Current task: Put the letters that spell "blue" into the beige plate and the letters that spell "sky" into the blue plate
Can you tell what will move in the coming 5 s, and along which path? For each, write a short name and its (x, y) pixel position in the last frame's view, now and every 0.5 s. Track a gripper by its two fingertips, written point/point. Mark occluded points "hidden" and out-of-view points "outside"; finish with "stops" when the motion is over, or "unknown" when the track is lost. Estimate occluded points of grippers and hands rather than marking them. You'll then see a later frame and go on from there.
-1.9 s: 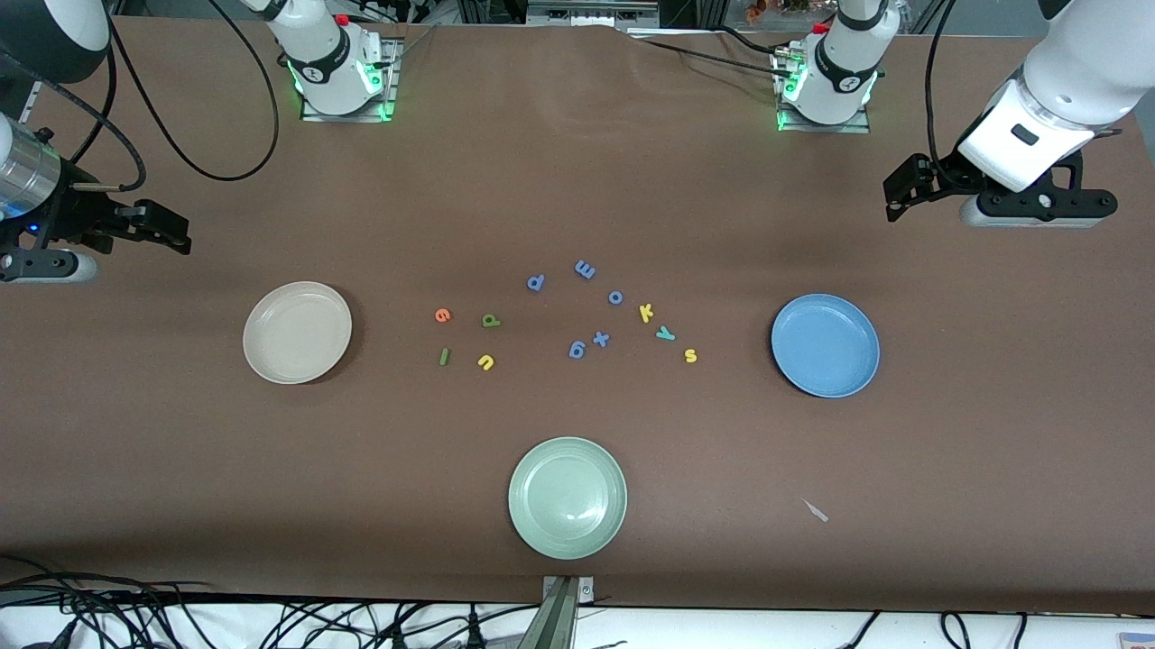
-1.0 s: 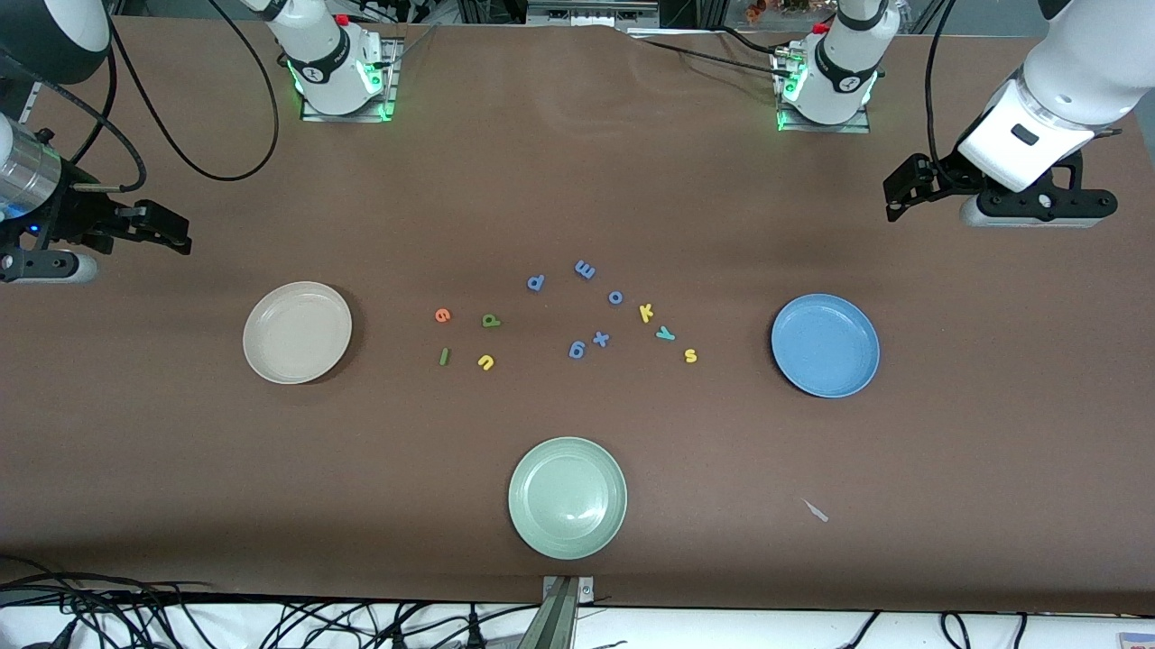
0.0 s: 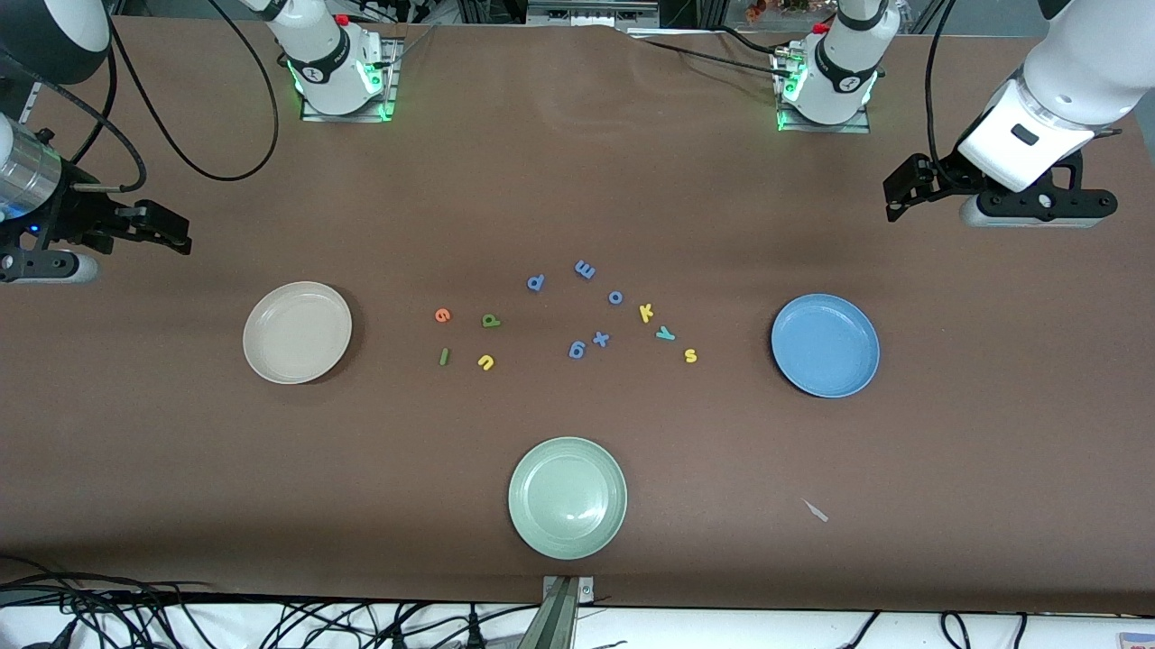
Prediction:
robot's right gripper: (115, 248)/(186, 249) (115, 248)/(186, 249) (115, 248)/(186, 249) (115, 248)/(186, 249) (115, 248)/(186, 249) (115, 248)/(186, 249) (115, 248)/(186, 249) (115, 248)/(186, 249) (115, 248)/(186, 249) (121, 249)/(192, 249) (169, 269)/(236, 265)

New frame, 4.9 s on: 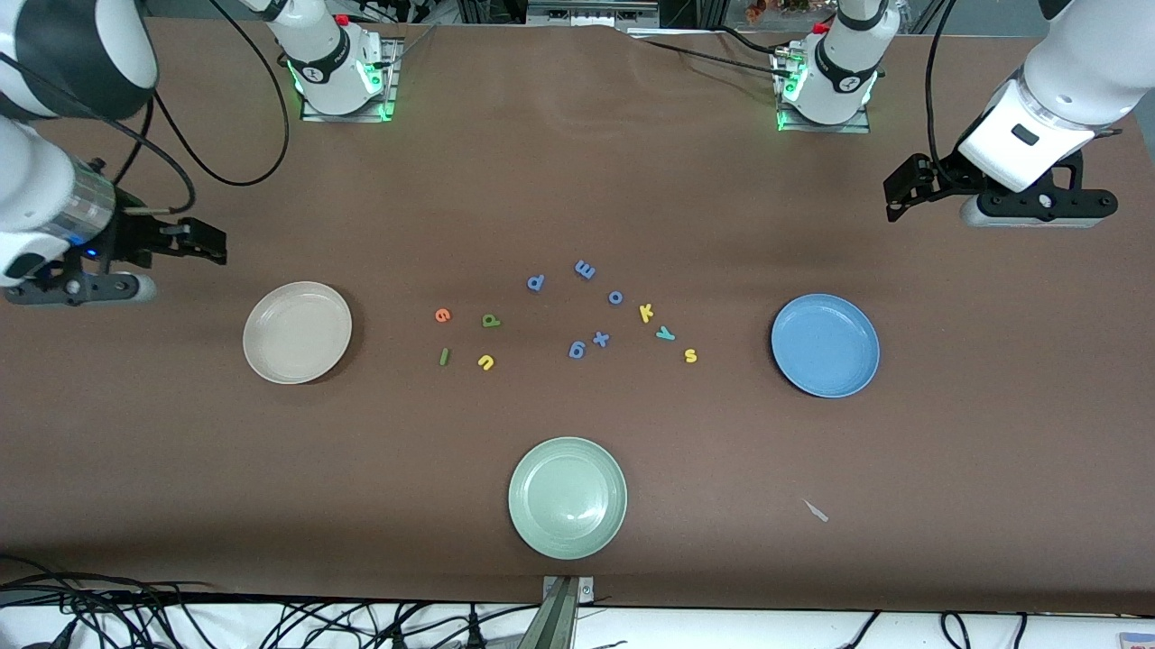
robot's left gripper: (892, 214)/(962, 215) (892, 214)/(962, 215) (893, 214)/(962, 215) (893, 214)/(963, 215) (894, 215)/(964, 215) (894, 215)/(964, 215) (886, 221)/(954, 222) (807, 278)/(865, 282) (742, 331)/(794, 334) (688, 341)/(736, 335) (681, 356)/(717, 352)
robot's right gripper: (155, 263)/(223, 260) (236, 308)/(298, 299) (315, 350)/(368, 347) (398, 356)/(445, 363) (419, 354)/(463, 364) (432, 355)/(454, 360) (440, 357)/(444, 358) (386, 345)/(391, 346) (325, 328)/(331, 328) (291, 328)/(311, 330) (325, 325)/(372, 332)

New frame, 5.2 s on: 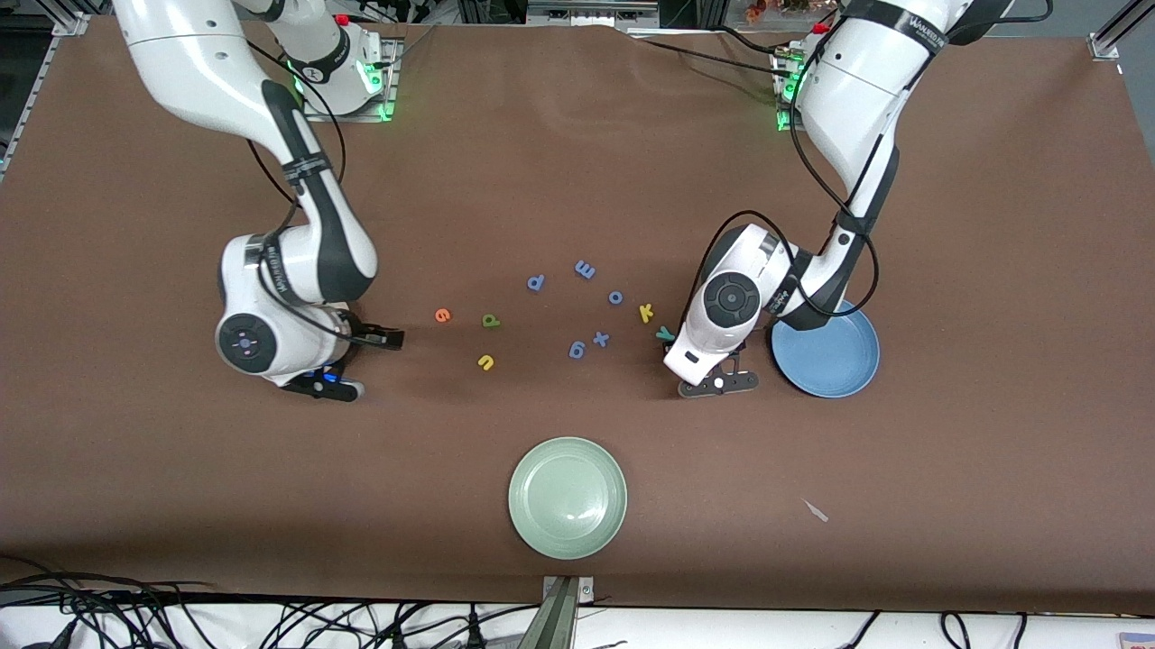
orange letter e: (442, 315) (442, 315) (442, 315) (442, 315) (442, 315) hidden hidden hidden (296, 337) stops
robot's left gripper: (683, 357)/(710, 353) (686, 355)/(696, 354) (763, 347)/(775, 346) (781, 345)/(817, 344) (694, 330)/(739, 313) (649, 343)/(678, 309) (651, 344)/(672, 312) (658, 338)/(665, 327) (682, 335)/(690, 326) (778, 344)/(789, 336) (757, 344)/(790, 324)
robot's right gripper: (347, 325)/(395, 335) (392, 327)/(438, 338) (417, 315)/(461, 322) (424, 313)/(456, 318) (433, 316)/(447, 318) (391, 325)/(406, 327) (299, 327)/(315, 326) (279, 329)/(316, 327) (354, 331)/(403, 334) (443, 336)/(488, 349) (470, 349)/(511, 366)

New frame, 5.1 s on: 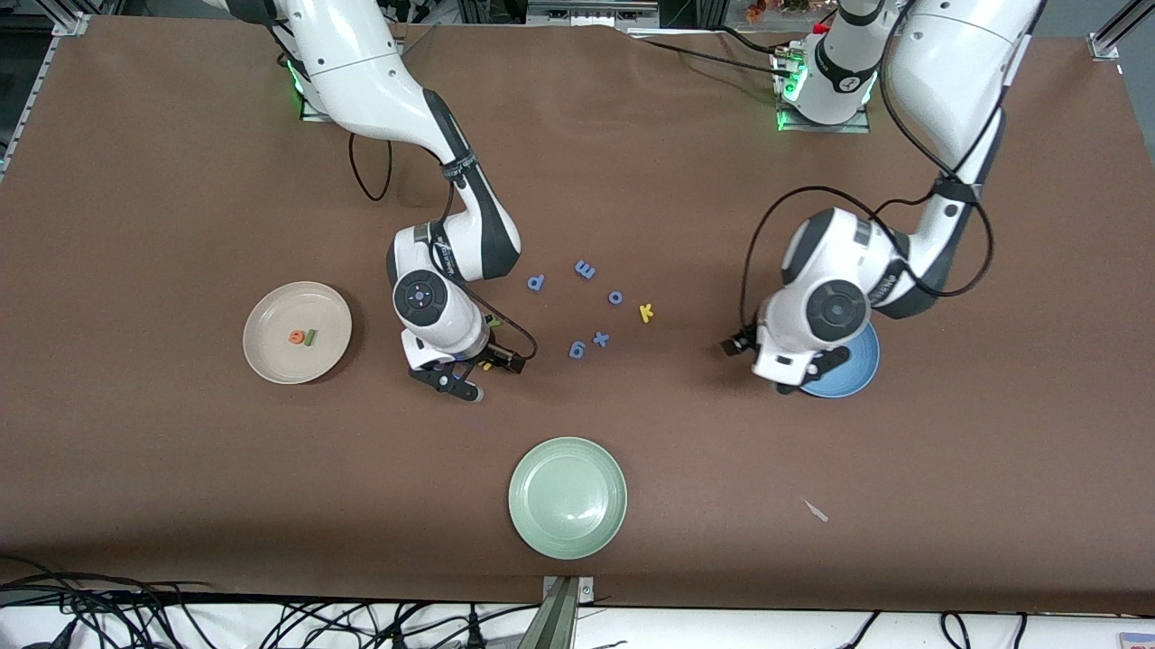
yellow letter u: (485, 362) (485, 362) (485, 362) hidden hidden hidden hidden hidden (318, 326) stops
yellow letter k: (646, 312) hidden hidden hidden hidden hidden hidden hidden (834, 335) stops
robot's left gripper: (736, 339)/(777, 317) (641, 305)/(684, 287) (619, 301)/(663, 294) (633, 309)/(661, 306) (642, 312)/(653, 311) (712, 322)/(725, 320) (811, 327)/(824, 327) (803, 326)/(844, 330) (836, 305)/(898, 309) (902, 260)/(973, 258) (925, 227)/(997, 228)
robot's right gripper: (470, 351)/(511, 367) (481, 359)/(501, 367) (483, 358)/(494, 363) (410, 341)/(423, 344) (328, 324)/(341, 324) (303, 322)/(326, 321) (336, 319)/(385, 321) (421, 312)/(468, 320) (462, 308)/(508, 315) (473, 310)/(513, 316) (477, 314)/(506, 318)

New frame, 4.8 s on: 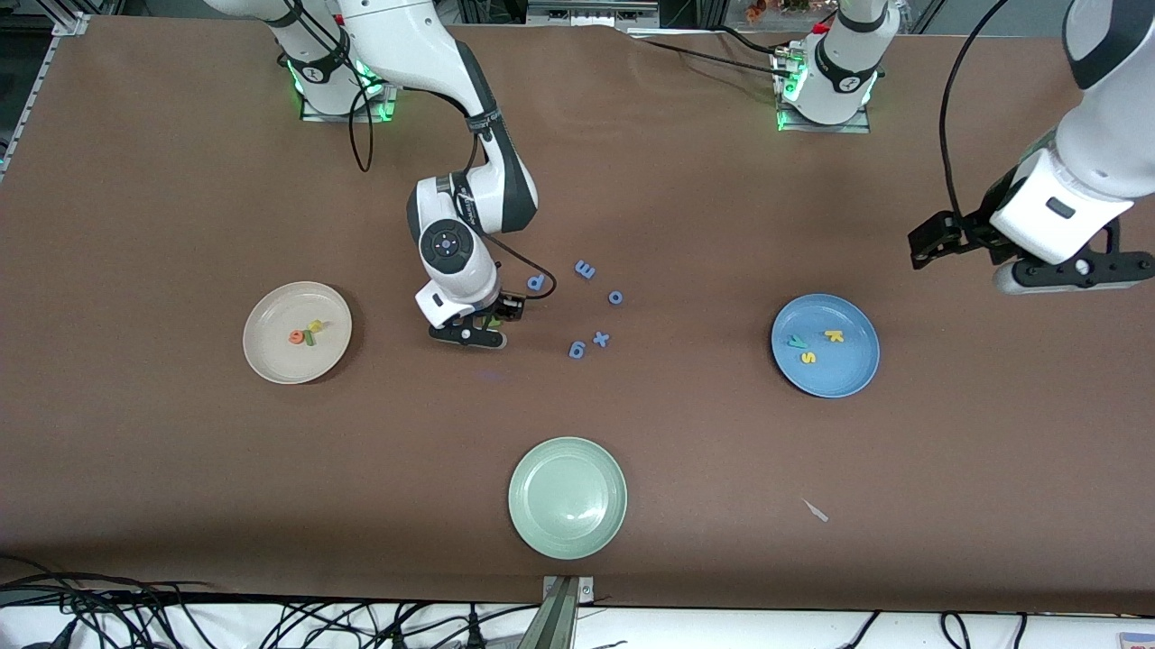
green letter b: (491, 321) (491, 321) (491, 321) (491, 321) (491, 321) hidden (319, 326) (322, 331) hidden hidden hidden
robot's left gripper: (916, 260)/(987, 256) (921, 190)/(994, 196) (925, 197)/(997, 201) (927, 211)/(999, 216) stops
robot's right gripper: (478, 312)/(508, 317) (477, 315)/(504, 319) (478, 317)/(502, 321) (481, 319)/(500, 322) (481, 321)/(499, 325) (422, 326)/(442, 327) (331, 324)/(351, 323) (291, 322)/(331, 320) (305, 325)/(353, 320) (329, 321)/(380, 317) (330, 305)/(385, 300)

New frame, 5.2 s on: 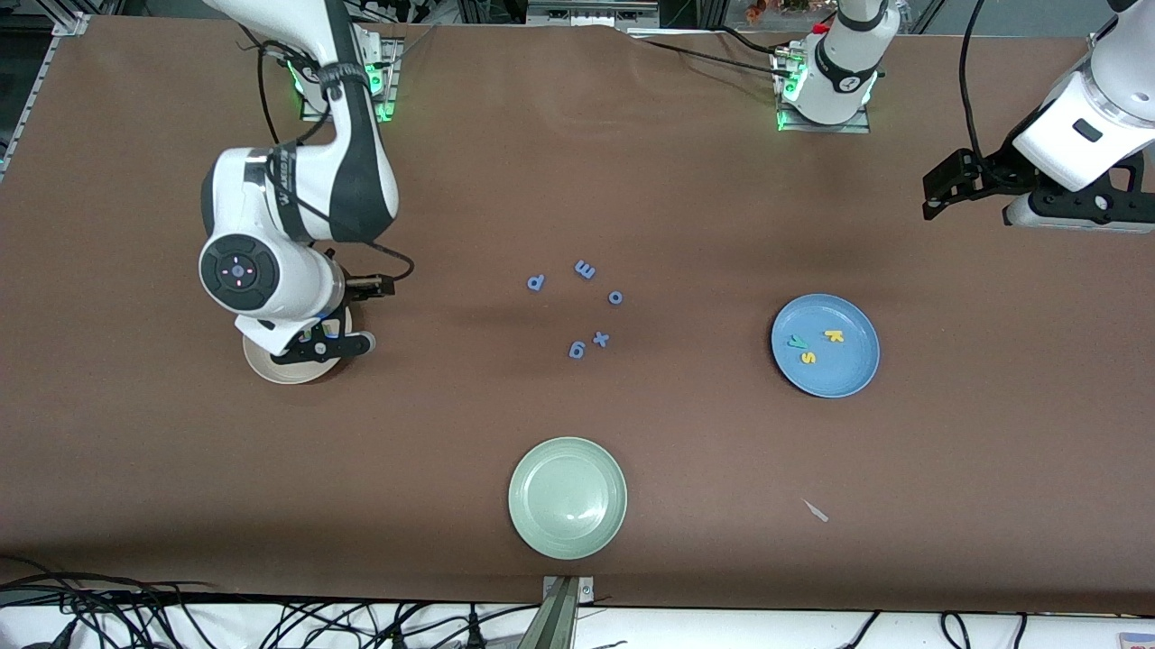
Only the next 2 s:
robot's right gripper: (321, 298)/(378, 291) (263, 277)/(327, 266) (156, 263)/(227, 258) (113, 258)/(183, 255) (123, 260)/(193, 257)

